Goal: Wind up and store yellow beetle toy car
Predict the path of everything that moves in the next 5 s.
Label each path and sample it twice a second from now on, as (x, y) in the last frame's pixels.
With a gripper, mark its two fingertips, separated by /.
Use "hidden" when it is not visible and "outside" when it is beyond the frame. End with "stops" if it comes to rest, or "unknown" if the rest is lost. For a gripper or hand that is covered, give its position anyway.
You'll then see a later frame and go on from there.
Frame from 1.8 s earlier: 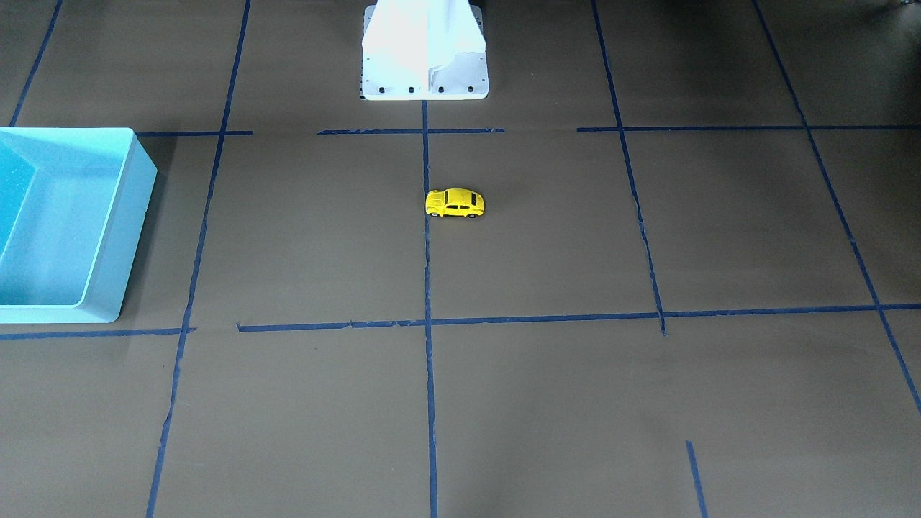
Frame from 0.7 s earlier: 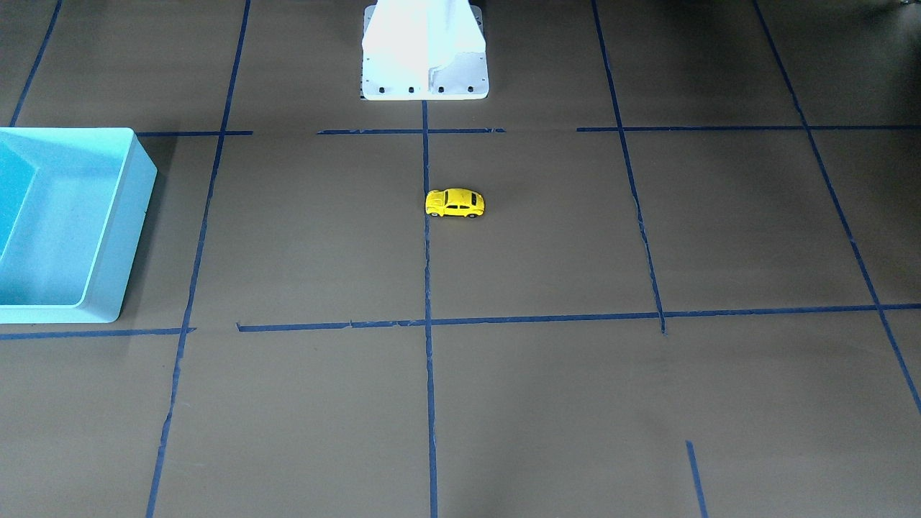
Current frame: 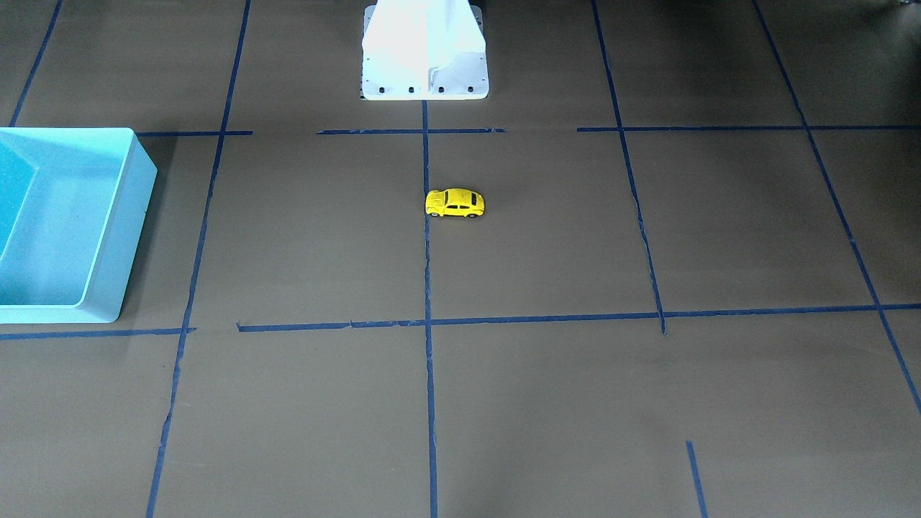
robot's left gripper: outside outside outside/(858, 150) (788, 188)/(728, 149) (609, 185)/(587, 136) (521, 166)/(519, 122) (467, 185)/(468, 142) (440, 201)/(442, 160) (438, 212)/(439, 172) (434, 218)/(437, 178) (436, 219)/(437, 180)

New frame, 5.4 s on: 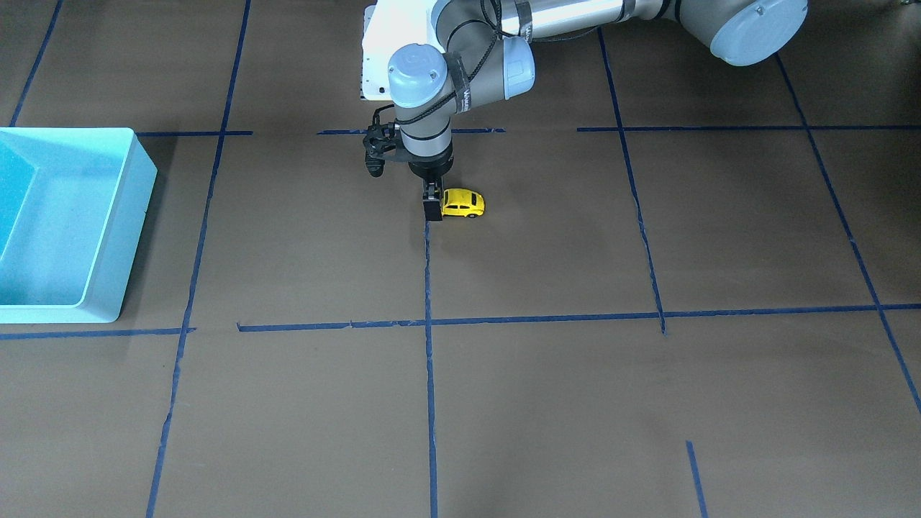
yellow beetle toy car: (455, 203) (456, 203) (457, 204) (457, 207) (456, 217) (451, 222) (448, 224) (455, 227) (464, 229) (485, 234) (512, 239)
robot's left gripper: (436, 220)/(437, 181) (437, 220)/(439, 182) (437, 217)/(439, 189) (436, 220)/(438, 198) (434, 231)/(437, 209) (428, 236)/(431, 213) (426, 235)/(428, 213) (435, 238)/(437, 216) (446, 242)/(448, 220) (466, 249)/(467, 226) (490, 253)/(490, 231)

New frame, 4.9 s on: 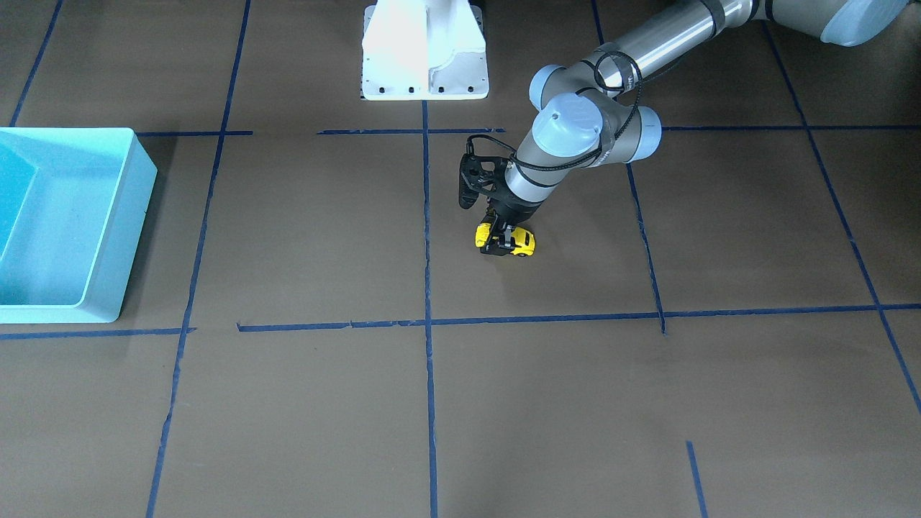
yellow beetle toy car: (505, 239) (531, 241) (557, 243) (514, 237) (471, 230) (351, 215) (229, 200) (184, 194) stops
robot's left gripper: (484, 252)/(484, 230) (507, 256)/(507, 233) (537, 257)/(536, 234) (573, 261)/(571, 236) (602, 269)/(595, 226) (625, 273)/(614, 226) (651, 267)/(631, 218) (727, 254)/(690, 207) (859, 236)/(800, 209) outside outside

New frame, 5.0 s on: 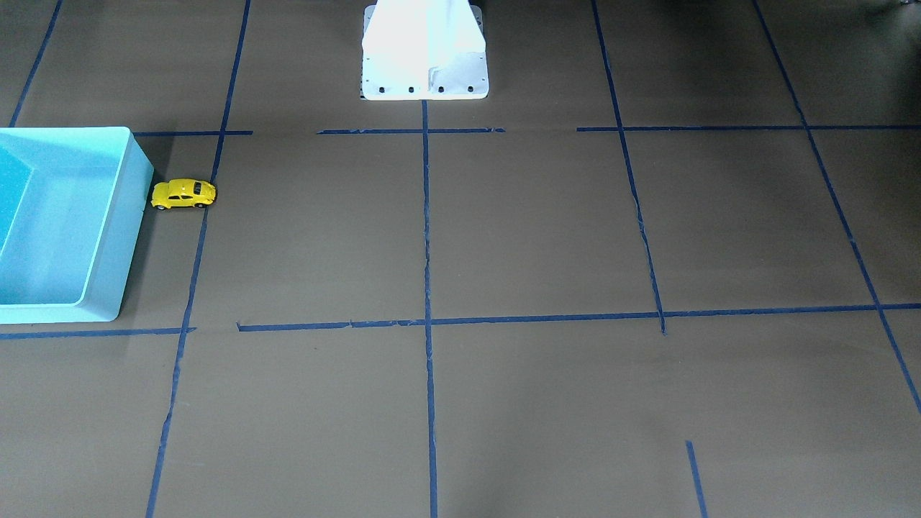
yellow beetle toy car: (184, 194) (184, 194) (184, 194) (184, 194) (184, 194) (184, 194) (184, 194) (184, 194) (184, 194) (181, 185) (176, 171)
robot's right gripper: outside outside outside (120, 182)/(78, 225) (189, 151)/(168, 195) (191, 157)/(183, 197) (182, 165)/(178, 202) (184, 170)/(182, 206) (182, 175)/(181, 211) (182, 189)/(181, 207) (174, 156)/(171, 175)

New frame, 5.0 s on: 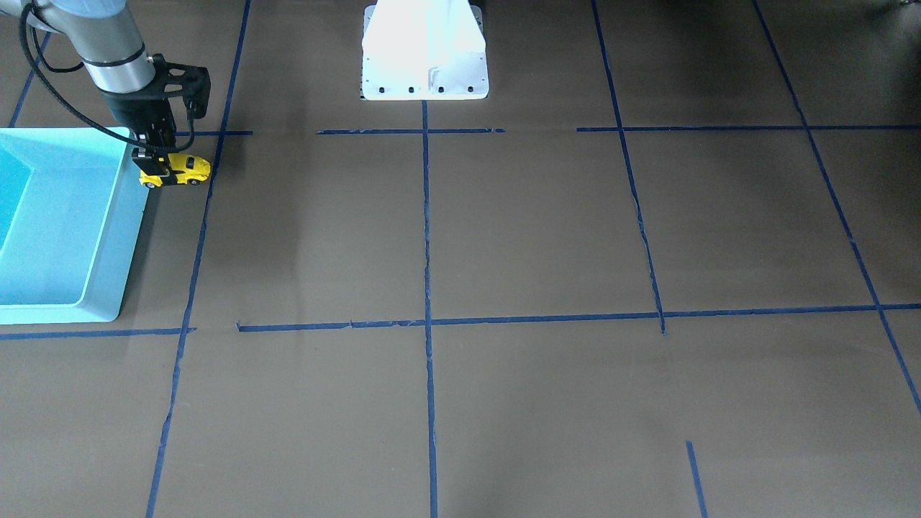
yellow beetle toy car: (176, 170) (104, 147) (90, 180) (76, 213) (67, 236) stops
robot's right gripper: (172, 153)/(169, 172) (112, 144)/(105, 165) (38, 194)/(31, 217) (34, 221)/(26, 243) (70, 230)/(65, 252) (72, 228)/(68, 252) (70, 209)/(61, 254) (6, 175)/outside outside outside outside

